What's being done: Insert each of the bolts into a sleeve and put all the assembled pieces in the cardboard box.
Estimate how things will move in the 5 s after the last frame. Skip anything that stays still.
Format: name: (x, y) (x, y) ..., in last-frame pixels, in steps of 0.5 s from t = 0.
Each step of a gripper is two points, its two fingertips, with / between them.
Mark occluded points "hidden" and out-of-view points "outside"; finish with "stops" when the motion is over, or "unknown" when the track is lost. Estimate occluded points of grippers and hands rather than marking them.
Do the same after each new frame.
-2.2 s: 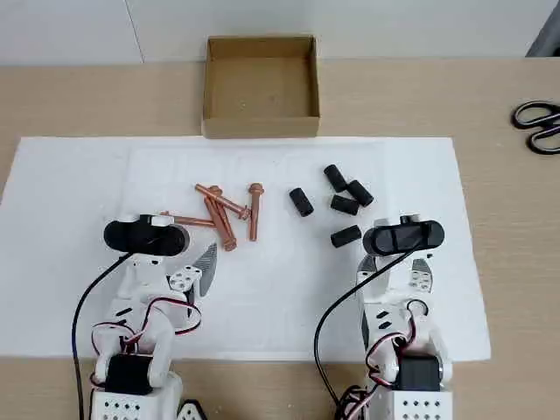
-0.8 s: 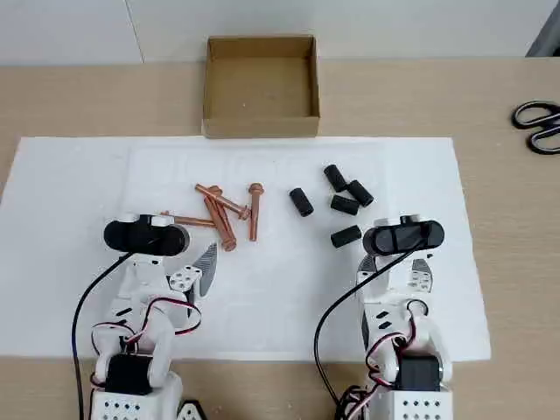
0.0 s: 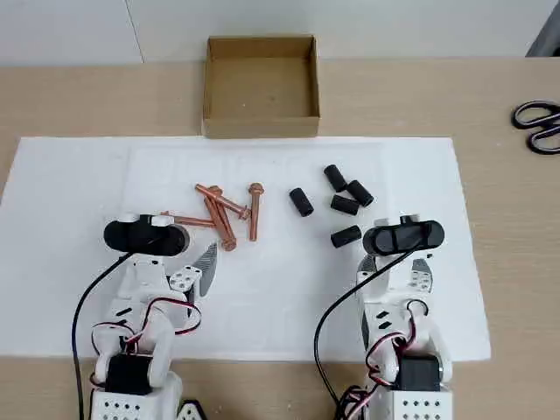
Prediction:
left gripper: (166, 234)/(216, 243) (166, 234)/(216, 243) (166, 234)/(216, 243) (165, 234)/(215, 243) (155, 234)/(205, 241) (137, 231)/(191, 236) (136, 232)/(190, 238) (134, 231)/(189, 236) (132, 231)/(188, 235) (126, 231)/(185, 234) (114, 229)/(178, 228)
right gripper: (371, 249)/(413, 248) (371, 249)/(413, 248) (371, 249)/(413, 248) (371, 249)/(413, 248) (373, 249)/(416, 247) (377, 247)/(423, 245) (381, 243)/(428, 240) (380, 243)/(428, 240) (380, 243)/(427, 240) (384, 240)/(433, 236) (391, 233)/(444, 228)

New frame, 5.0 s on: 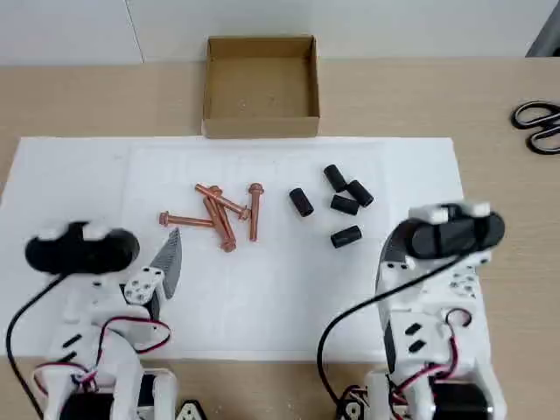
black sleeve: (301, 202) (301, 202) (301, 202) (301, 202) (301, 202) (302, 202) (308, 194) (324, 183) (358, 234) (365, 249) (372, 265)
left gripper: (114, 229)/(178, 228) (128, 205)/(182, 205) (149, 213)/(193, 213) (138, 214)/(182, 212) (127, 216)/(171, 211) (119, 217)/(163, 211) stops
right gripper: (391, 233)/(444, 228) (382, 220)/(428, 218) (347, 202)/(386, 198) (327, 203)/(362, 196) (307, 204)/(338, 195) (293, 204)/(318, 194) (300, 196)/(316, 190) (316, 184)/(333, 179) (349, 234)/(367, 230) (356, 249)/(373, 246) (363, 264)/(380, 261)

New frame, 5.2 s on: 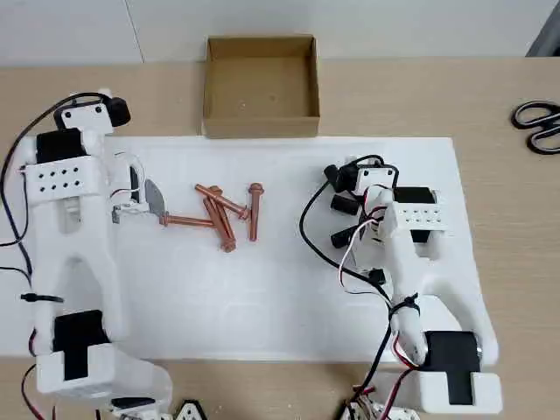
black sleeve: (374, 271) (379, 271) (381, 254) (385, 250) (386, 249) (386, 249) (386, 249) (386, 249) (386, 249) hidden hidden
copper bolt: (255, 211) (255, 211) (255, 211) (255, 211) (255, 211) (255, 211) (253, 209) (252, 201) (260, 170) (257, 139) (246, 118)
left gripper: (119, 218)/(163, 213) (120, 219)/(163, 214) (137, 210)/(180, 209) (196, 199)/(234, 207) (230, 199)/(263, 209) (244, 200)/(267, 208) (247, 200)/(263, 206) (248, 194)/(260, 197) (254, 162)/(267, 165) (250, 131)/(265, 134) (237, 112)/(258, 115)
right gripper: (366, 270)/(382, 268) (371, 270)/(387, 267) (372, 253)/(389, 251) (376, 249)/(394, 246) (377, 249)/(395, 246) (377, 249)/(395, 246) (377, 249)/(395, 246) (377, 249)/(395, 246) (372, 238)/(390, 234) (361, 226)/(382, 219) (355, 236)/(378, 228)

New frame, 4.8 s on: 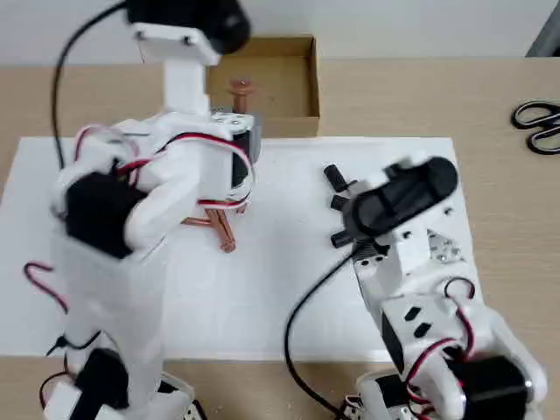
black sleeve: hidden (364, 248) (351, 250) (339, 254) (335, 254) (335, 254) (335, 254) (334, 256) (333, 258) (333, 261) hidden
copper bolt: (242, 115) (252, 121) (229, 156) (269, 165) (301, 181) (308, 180) (315, 179) (319, 190) (322, 203) (325, 217) (325, 233)
left gripper: (233, 111)/(252, 114) (242, 113)/(267, 116) (220, 148)/(245, 151) (262, 156)/(281, 157) (294, 175)/(314, 178) (301, 174)/(322, 177) (308, 173)/(329, 176) (312, 184)/(333, 187) (315, 198)/(336, 202) (318, 212)/(339, 216) (317, 227)/(338, 233)
right gripper: (357, 233)/(380, 224) (353, 241)/(375, 234) (339, 249)/(361, 241) (326, 252)/(348, 244) (322, 253)/(346, 245) (322, 252)/(346, 245) (322, 251)/(346, 244) (322, 253)/(345, 246) (321, 255)/(345, 248) stops

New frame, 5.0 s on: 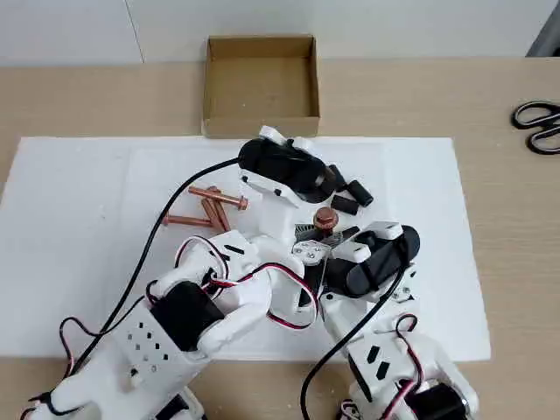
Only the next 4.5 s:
black sleeve: hidden hidden (344, 255) (348, 144) hidden hidden hidden (279, 108) stops
copper bolt: (325, 233) (332, 251) (343, 248) (348, 136) hidden hidden hidden hidden (278, 100) (278, 100)
left gripper: (317, 227)/(338, 233) (320, 234)/(339, 256) (192, 201)/(244, 207) (102, 235)/(164, 236) (83, 245)/(150, 246) (80, 245)/(146, 245) stops
right gripper: (320, 258)/(344, 250) (324, 260)/(347, 252) (332, 253)/(354, 246) (337, 144)/(358, 138) (310, 90)/(330, 85) (276, 101)/(295, 96) (267, 82)/(297, 73) (284, 56)/(322, 44) (315, 97)/(358, 87) (336, 173)/(383, 161)

